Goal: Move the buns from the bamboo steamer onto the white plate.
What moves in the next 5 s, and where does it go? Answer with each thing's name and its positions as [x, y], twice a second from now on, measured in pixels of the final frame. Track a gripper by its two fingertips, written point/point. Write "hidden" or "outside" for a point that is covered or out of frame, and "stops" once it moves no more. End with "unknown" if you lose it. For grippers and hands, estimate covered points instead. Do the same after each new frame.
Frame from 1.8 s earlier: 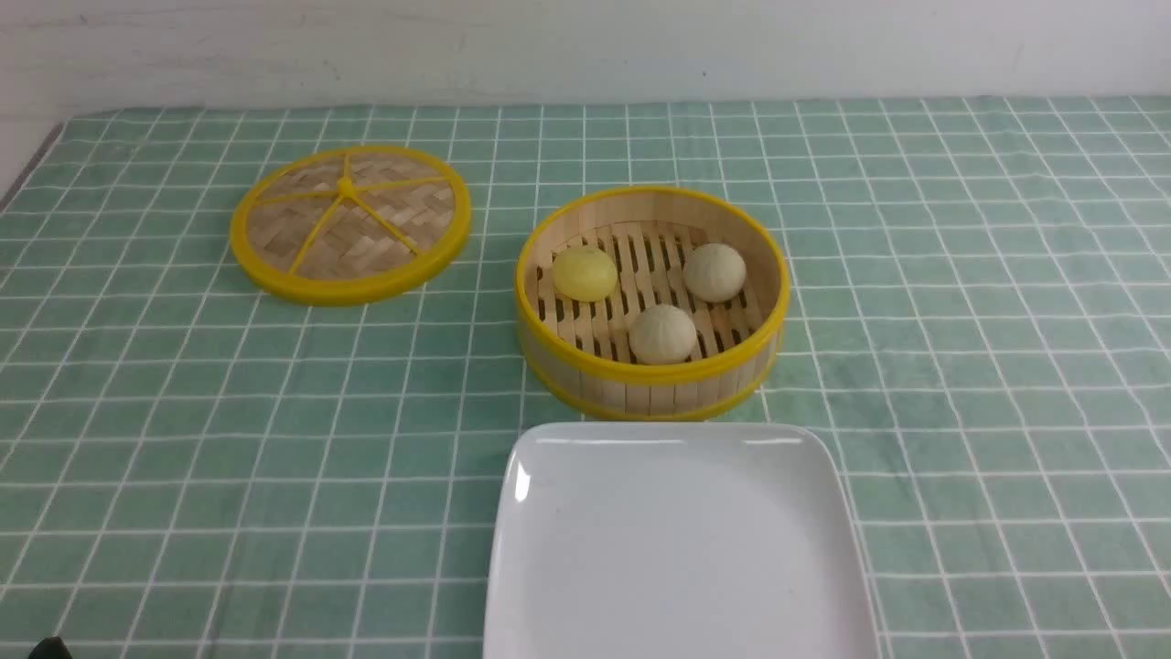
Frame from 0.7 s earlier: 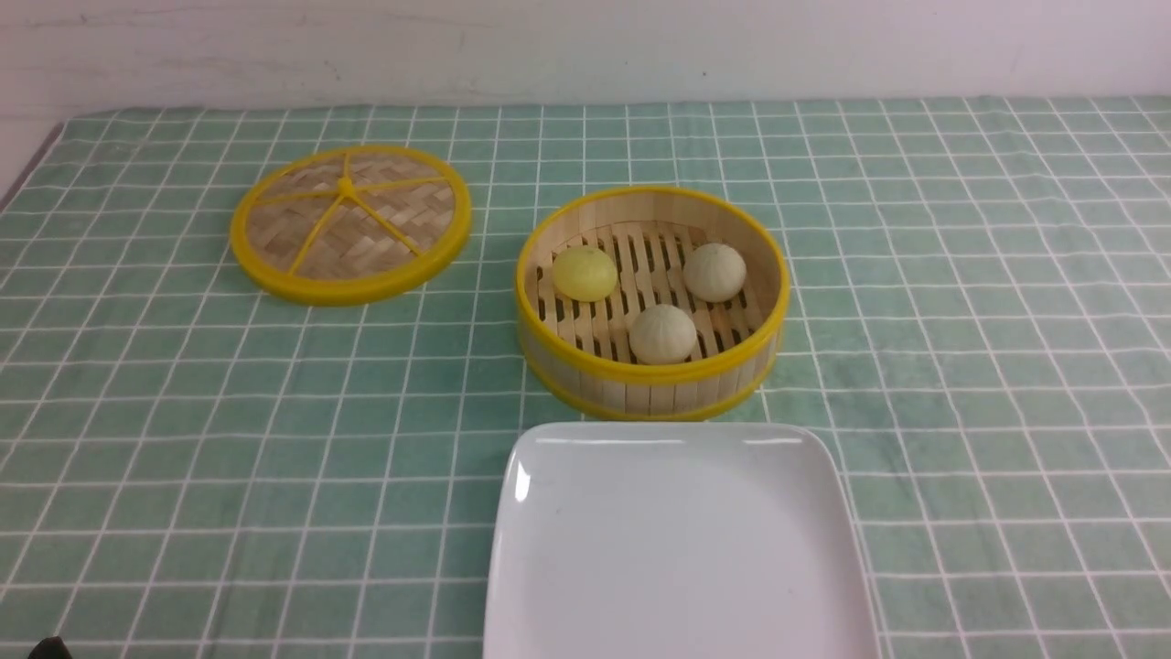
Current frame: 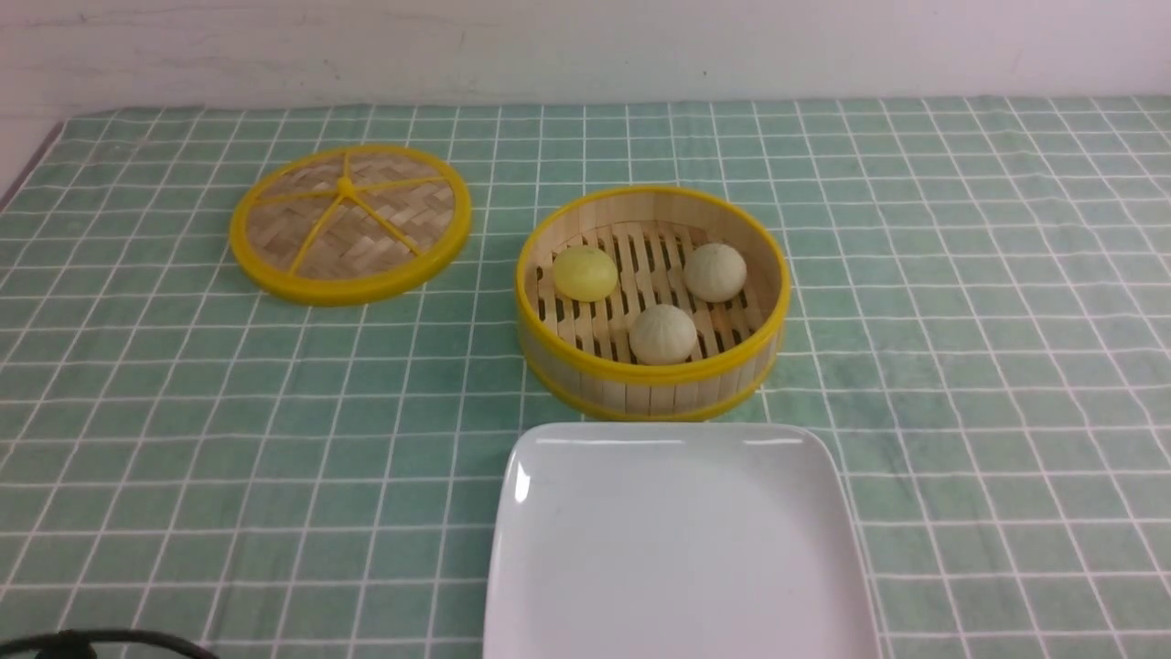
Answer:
white bun: [715, 273] [715, 273] [715, 273] [715, 273] [715, 273] [715, 275] [718, 211] [732, 254] [752, 400] [765, 488] hidden
white bun: [662, 335] [662, 335] [662, 335] [662, 335] [662, 335] [662, 335] [662, 335] [662, 335] [662, 335] [665, 337] [717, 434]
robot's left gripper: outside/[65, 657] outside/[141, 619] [39, 562]/[40, 538] [203, 603]/[203, 603] [248, 623]/[251, 621] [246, 625]/[252, 622] [242, 622]/[251, 616] [237, 609]/[249, 603] [233, 608]/[247, 600] [229, 610]/[246, 601] [224, 612]/[243, 602]
robot's right gripper: outside outside outside [1124, 506]/[1126, 507] [747, 354]/[756, 353] [698, 254]/[740, 241] [721, 213]/[725, 212] [760, 444]/[766, 442] [703, 422]/[765, 393] [629, 322]/[676, 300] [689, 306]/[694, 304]

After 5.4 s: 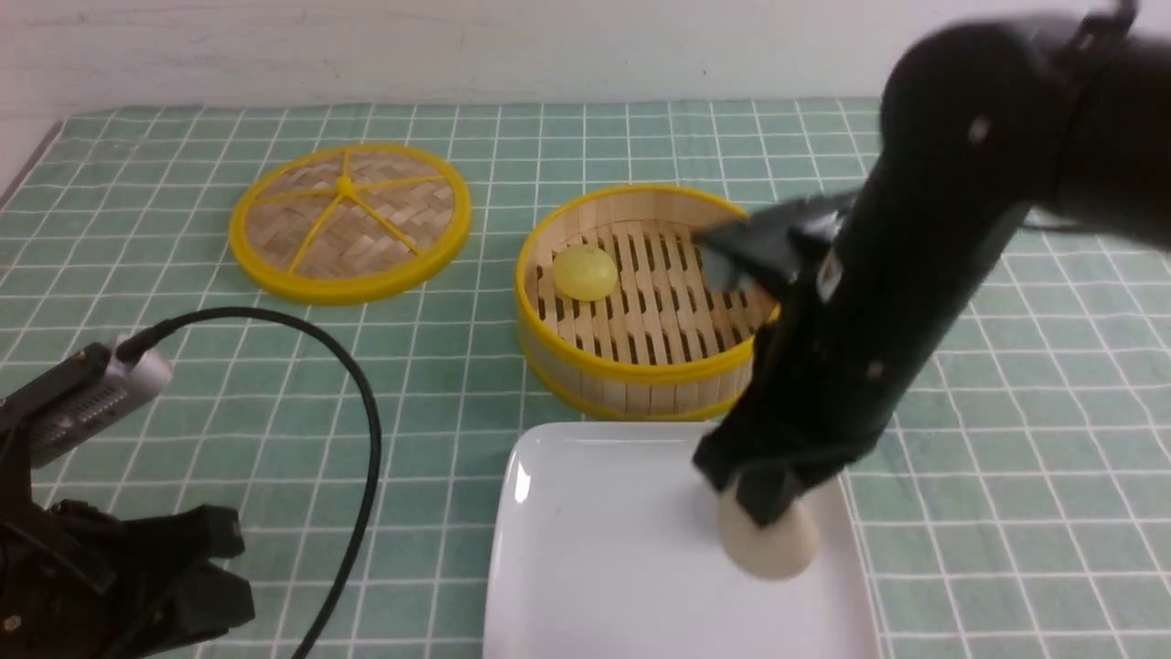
white bun: [768, 529] [762, 567] [756, 606] stops
yellow bun: [585, 273] [585, 273] [585, 273] [585, 273] [585, 273] [587, 279] [614, 327] [648, 386] [628, 571] [633, 572] [635, 589]
robot's left gripper: [223, 612]/[243, 602] [221, 611]/[243, 600] [206, 557]/[226, 547] [380, 304]/[380, 304] [578, 248]/[614, 248] [579, 266]/[619, 273] [584, 259]/[587, 260] [639, 360]/[643, 362] [622, 550]/[634, 556] [600, 481]/[656, 505] [606, 468]/[651, 487]
robot's right gripper: [756, 495]/[761, 492] [725, 581]/[770, 548] [994, 426]/[1007, 413] [1123, 555]/[1123, 555] [1104, 571]/[1105, 569] [1103, 571]/[1106, 568] [1103, 571]/[1107, 567] [1104, 570]/[1109, 564] [1160, 618]/[1166, 610] outside outside

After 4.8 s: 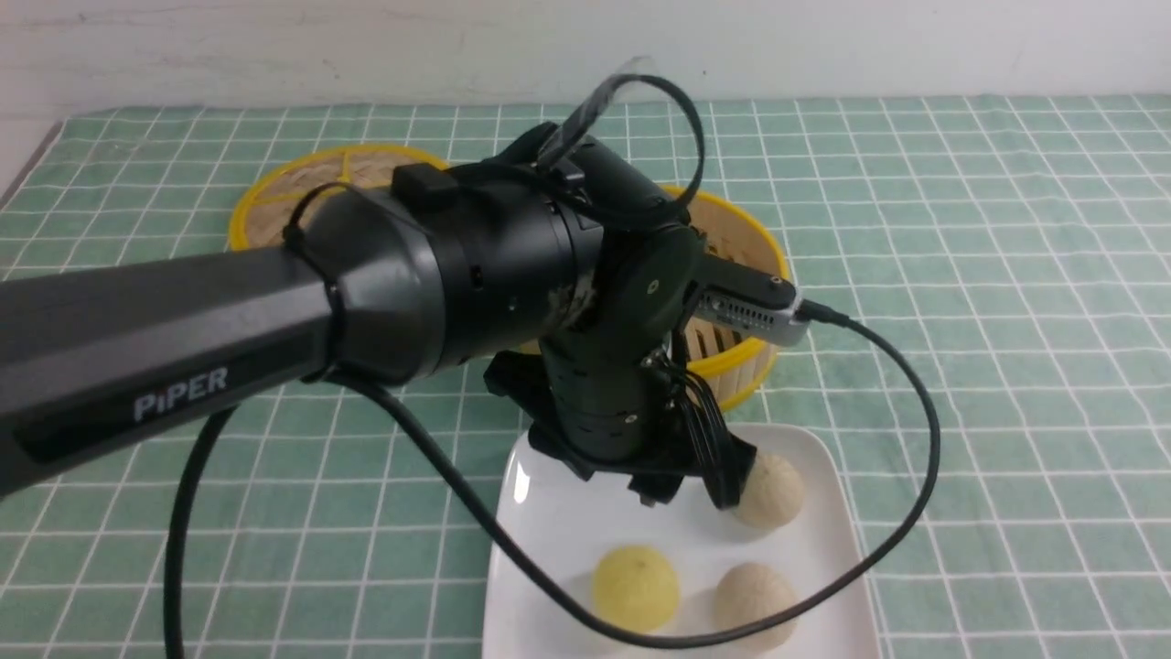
robot's left gripper: [600, 464]/[656, 488] [628, 476]/[631, 477] [644, 453]/[644, 453] [651, 442]/[651, 442] [625, 375]/[628, 376] [553, 185]/[557, 187] [499, 171]/[503, 173] [289, 231]/[297, 234] [492, 424]/[499, 426] [482, 470]/[490, 473] [463, 479]/[473, 484]

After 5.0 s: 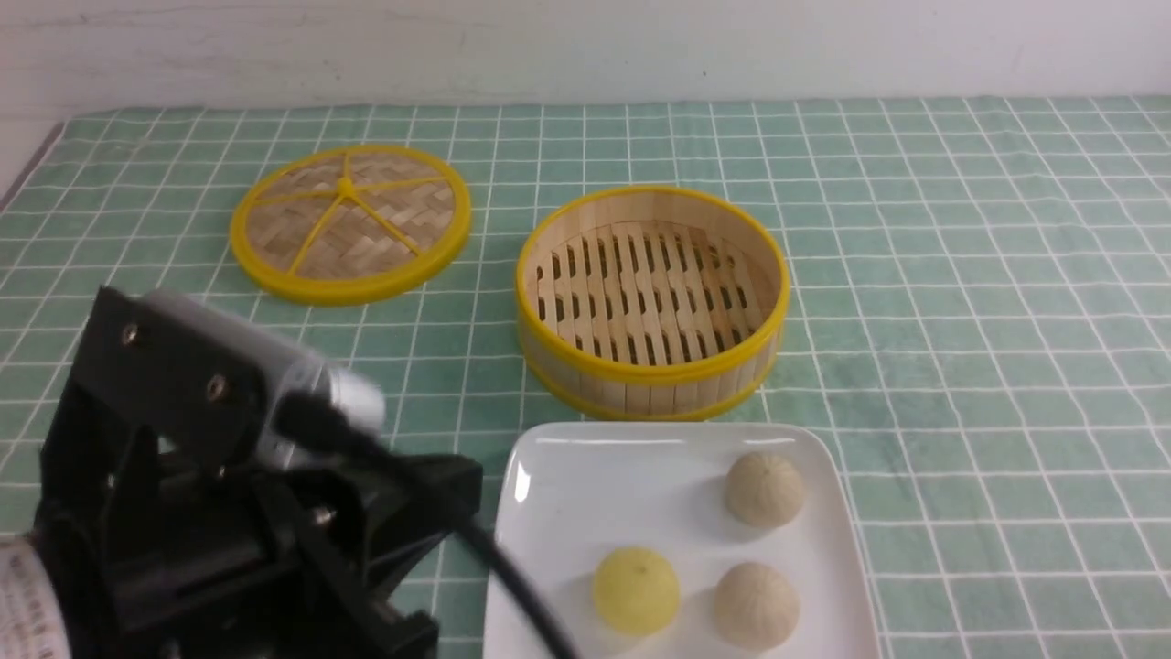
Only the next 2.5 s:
robot's left gripper: [463, 479]/[473, 484] [168, 493]/[179, 495] outside/[33, 656] outside stops

